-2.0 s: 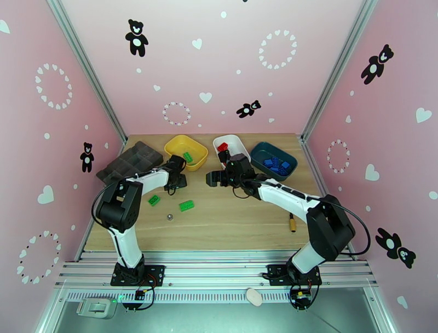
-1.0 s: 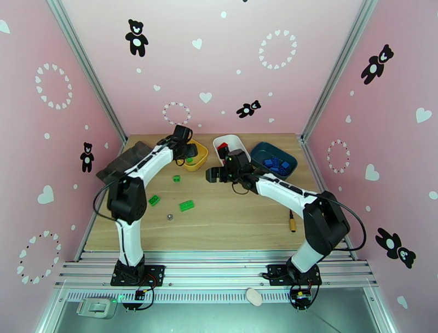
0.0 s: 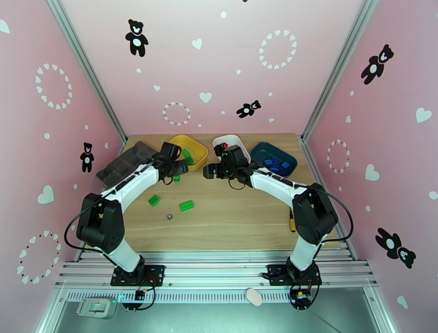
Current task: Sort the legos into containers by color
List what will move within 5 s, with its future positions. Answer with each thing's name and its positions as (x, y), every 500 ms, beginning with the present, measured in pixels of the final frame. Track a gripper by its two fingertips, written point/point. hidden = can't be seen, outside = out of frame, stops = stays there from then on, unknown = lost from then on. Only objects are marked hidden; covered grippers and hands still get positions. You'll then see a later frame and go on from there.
small square green lego brick: (177, 178) hidden hidden hidden hidden hidden hidden (185, 147) stops
left gripper: (170, 172)/(184, 169) (169, 183)/(182, 181) (171, 181)/(183, 179) (173, 180)/(181, 178) (176, 170)/(183, 169) (179, 161)/(186, 160) (181, 152)/(188, 151) (179, 158)/(192, 155) (166, 178)/(178, 172) (153, 200)/(166, 192) (148, 207)/(161, 197)
right gripper: (205, 175)/(205, 169) (200, 182)/(200, 176) (200, 183)/(200, 177) (200, 184)/(200, 177) (200, 177)/(200, 171) (201, 171)/(201, 165) (201, 165)/(201, 159) (205, 171)/(205, 164) (206, 177)/(206, 171) (196, 187)/(195, 181) (194, 191)/(192, 185)

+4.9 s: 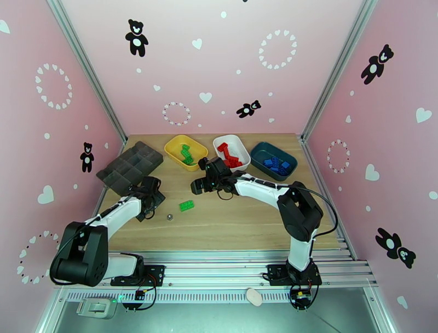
left gripper: (148, 208)/(161, 198) (149, 203)/(161, 195) (153, 200)/(160, 195) (163, 186)/(170, 181) (179, 153)/(186, 149) (181, 158)/(194, 152) (179, 182)/(193, 179) (178, 199)/(193, 195) (182, 204)/(196, 202) (183, 206)/(194, 208) (183, 206)/(191, 207)
right gripper: (194, 191)/(192, 185) (194, 191)/(192, 185) (194, 190)/(193, 184) (196, 186)/(196, 180) (202, 180)/(201, 174) (205, 182)/(204, 176) (210, 191)/(208, 185) (209, 204)/(208, 198) (211, 206)/(210, 200) (214, 207)/(213, 201) (218, 207)/(216, 200)

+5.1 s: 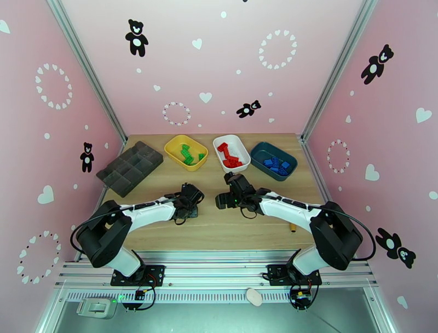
left gripper: (183, 206)/(190, 207) (184, 184)/(191, 184) (185, 161)/(192, 161) (175, 152)/(186, 151) (158, 152)/(175, 150) (146, 157)/(167, 153) (139, 170)/(161, 165) (132, 182)/(155, 176) (133, 184)/(156, 178) (132, 183)/(156, 178) (130, 182)/(154, 176)
right gripper: (218, 206)/(217, 200) (209, 194)/(208, 188) (204, 176)/(204, 170) (210, 170)/(210, 163) (223, 171)/(223, 164) (237, 172)/(241, 166) (250, 174)/(264, 170) (264, 176)/(288, 175) (270, 180)/(297, 181) (268, 183)/(295, 184) (268, 183)/(294, 184)

